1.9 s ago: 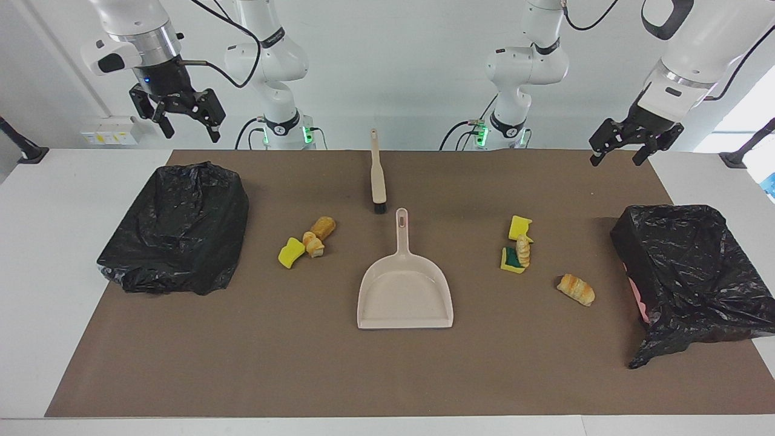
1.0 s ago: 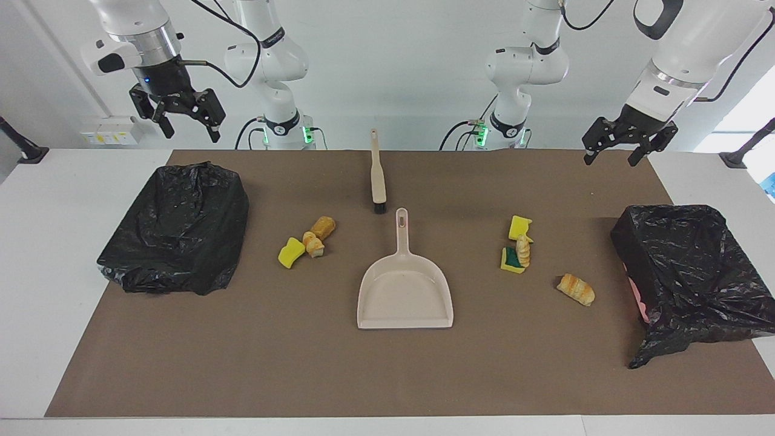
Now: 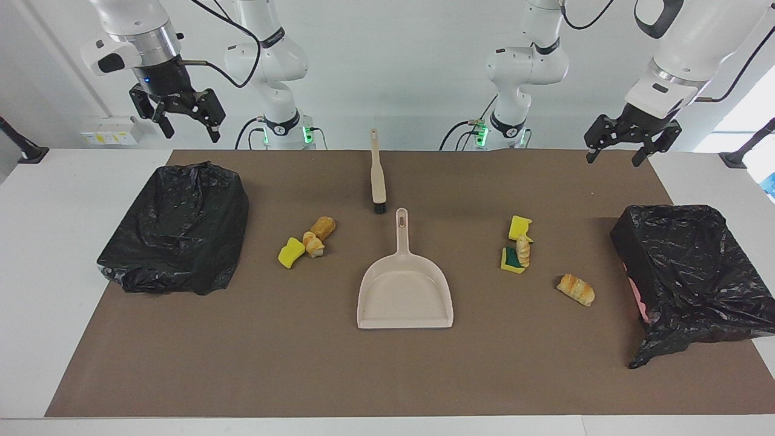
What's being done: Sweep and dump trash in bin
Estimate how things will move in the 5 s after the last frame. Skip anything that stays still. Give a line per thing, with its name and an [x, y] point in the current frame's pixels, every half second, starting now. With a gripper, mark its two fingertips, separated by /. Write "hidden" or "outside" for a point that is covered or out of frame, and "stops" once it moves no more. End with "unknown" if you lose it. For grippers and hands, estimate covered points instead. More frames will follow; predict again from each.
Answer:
robot's left gripper: [596, 160]/[639, 162] [593, 160]/[636, 163] [553, 178]/[595, 184] [471, 186]/[508, 196] [419, 170]/[452, 180] [382, 155]/[411, 164] [364, 149]/[391, 155] [363, 157]/[385, 160] [367, 157]/[381, 159] [372, 156]/[380, 157] [383, 144]/[391, 145]

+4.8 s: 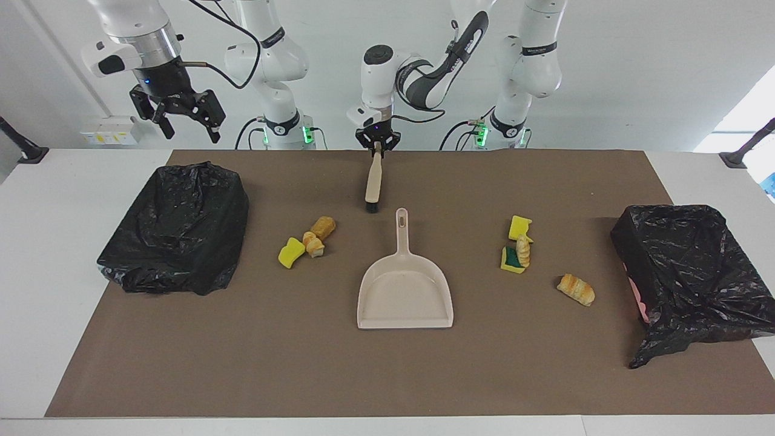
beige hand brush: [374, 177] [384, 168] [410, 179] [484, 218] [559, 251] [600, 271] [613, 279] [586, 276] [552, 263] [567, 262] [610, 274]
beige dustpan: [404, 283] [404, 283] [404, 283] [404, 283] [404, 283] [404, 283] [404, 283] [403, 283] [403, 285] [406, 270] [406, 228]
robot's left gripper: [377, 151]/[385, 151] [388, 144]/[396, 145] [407, 152]/[416, 152] [475, 187]/[484, 187] [554, 218]/[564, 218] [595, 237]/[606, 238] [602, 248]/[612, 250] [556, 229]/[566, 232] [563, 224]/[573, 227] [603, 231]/[614, 234] [604, 244]/[614, 247]
robot's right gripper: [173, 136]/[215, 140] [173, 136]/[215, 140] [175, 136]/[218, 140] [215, 166]/[258, 166] [313, 214]/[351, 216] [375, 235]/[410, 237] [384, 234]/[415, 234] [392, 235]/[404, 235] [367, 233]/[378, 229] [347, 214]/[353, 206] [360, 211]/[362, 202]

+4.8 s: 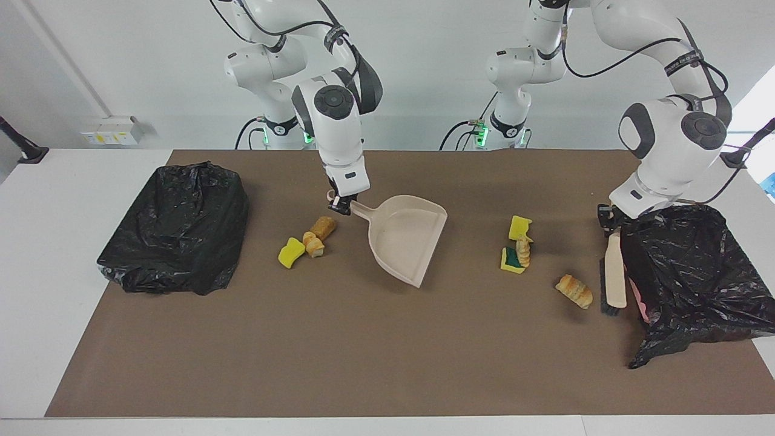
beige hand brush: [614, 270] [581, 268] [520, 246] [536, 239] [528, 217] [493, 210] [459, 209] [428, 204] [446, 216] [501, 255] [454, 231]
yellow sponge: [519, 228] [515, 225] [505, 218] [504, 218] [504, 218] [476, 220] [439, 226] [406, 228] [406, 228] [405, 227] [405, 220]
green and yellow sponge: [512, 260] [502, 255] [479, 241] [471, 239] [469, 239] [458, 242] [433, 247] [413, 249] [411, 249] [409, 248] [401, 241]
pale croissant piece: [523, 251] [516, 246] [498, 234] [492, 233] [490, 233] [477, 235] [452, 245] [431, 252] [429, 253] [425, 250] [417, 242]
striped bread roll: [574, 291] [551, 281] [498, 257] [491, 255] [489, 254] [485, 257] [479, 261] [476, 264] [476, 264] [468, 261] [432, 248]
robot's left gripper: [614, 243]/[624, 246] [570, 235]/[579, 238] [514, 211]/[523, 213] [533, 205]/[543, 205] [522, 187]/[530, 186] [480, 185]/[488, 184] [430, 183]/[438, 184] [443, 181]/[452, 181] [509, 214]/[518, 215] [501, 225]/[510, 227] [454, 199]/[462, 202]

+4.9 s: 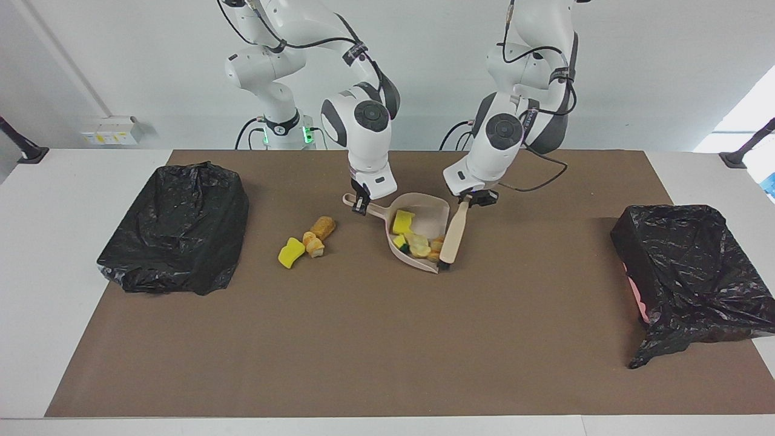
beige hand brush: [455, 231] [451, 228] [456, 227] [487, 234] [466, 210] [439, 189] [436, 185] stops
beige dustpan: [412, 228] [412, 228] [403, 227] [370, 224] [281, 212] [182, 196] [142, 188] [146, 191] [144, 187] [130, 172] [128, 164]
yellow sponge: [402, 222] [420, 213] [423, 208] [395, 205] [312, 193] [218, 178] [177, 171] [189, 178] [196, 182] stops
green and yellow sponge: [402, 243] [397, 228] [385, 217] [348, 210] [259, 196] [164, 180] [132, 175] [161, 194] [173, 203] stops
pale croissant piece: [418, 245] [412, 231] [400, 221] [366, 215] [278, 203] [182, 188] [147, 185] [181, 203] [191, 210] stops
striped bread roll: [434, 249] [425, 243] [411, 239] [375, 237] [286, 226] [189, 211] [156, 206] [196, 225] stops
robot's left gripper: [461, 203]/[470, 207] [446, 193]/[454, 196] [486, 209]/[495, 211] [489, 210]/[498, 209] [441, 184]/[449, 183] [423, 165]/[431, 164] [418, 171]/[438, 168] [454, 196]/[484, 193] [511, 209]/[545, 209] [558, 181]/[595, 183] [575, 165]/[615, 167]
robot's right gripper: [362, 214]/[366, 206] [362, 215]/[366, 206] [361, 212]/[365, 204] [311, 194]/[319, 186] [219, 177]/[229, 169] [120, 162]/[131, 154] [74, 151]/[84, 143] [83, 161]/[91, 152] [79, 155]/[85, 145] [62, 137]/[69, 126] [73, 107]/[83, 98]

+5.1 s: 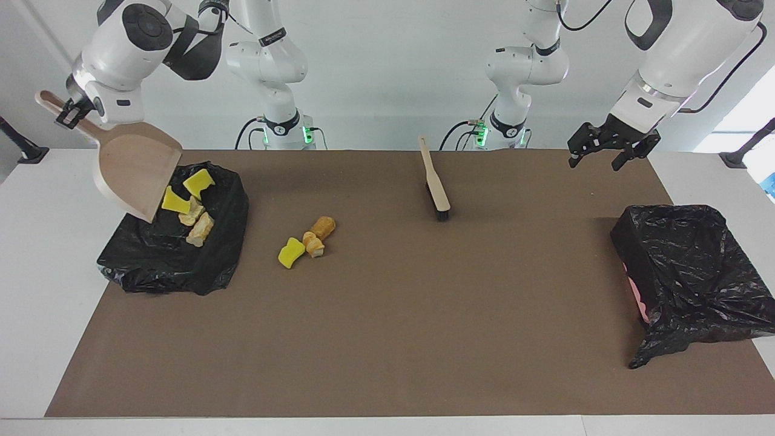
beige dustpan: [128, 163] [169, 164] [235, 182] [344, 233] [419, 278] [425, 291] stops
robot's right gripper: [78, 105]/[89, 96] [163, 119]/[176, 114] [270, 147]/[284, 146] [372, 193]/[385, 193] [408, 229]/[420, 228] [412, 239]/[424, 238] [409, 242]/[420, 242] [396, 242]/[429, 240] [397, 198]/[431, 195] [418, 167]/[448, 161] [413, 158]/[440, 152]

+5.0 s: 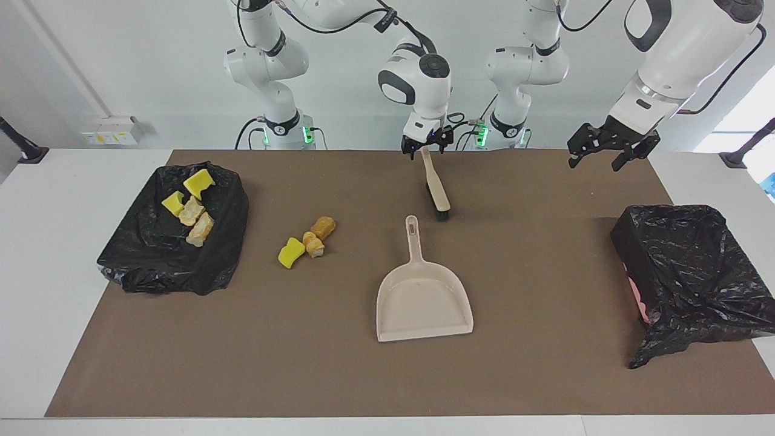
beige hand brush: [435, 184] [435, 184] [437, 184] [420, 181] [361, 179] [303, 194] [271, 230] [284, 236] [298, 234] stops
yellow sponge: [291, 252] [291, 252] [291, 252] [291, 252] [291, 252] [291, 252] [291, 252] [296, 249] [309, 245] stops
small croissant piece: [314, 245] [314, 245] [314, 245] [314, 245] [314, 245] [314, 245] [314, 245] [316, 244] [328, 244] stops
robot's left gripper: [575, 165]/[615, 167] [575, 165]/[615, 167] [575, 165]/[615, 167] [575, 165]/[615, 167] [575, 165]/[615, 167] [574, 162]/[615, 165] [549, 170]/[591, 175] [489, 199]/[528, 207] [426, 228]/[462, 232] [395, 237]/[429, 239] [399, 242]/[425, 242]
robot's right gripper: [413, 159]/[440, 153] [414, 158]/[436, 153] [423, 161]/[431, 159] [410, 153]/[418, 153] [363, 122]/[372, 121] [288, 160]/[298, 160] [266, 195]/[275, 195] [284, 200]/[293, 201] [298, 199]/[307, 199] stops

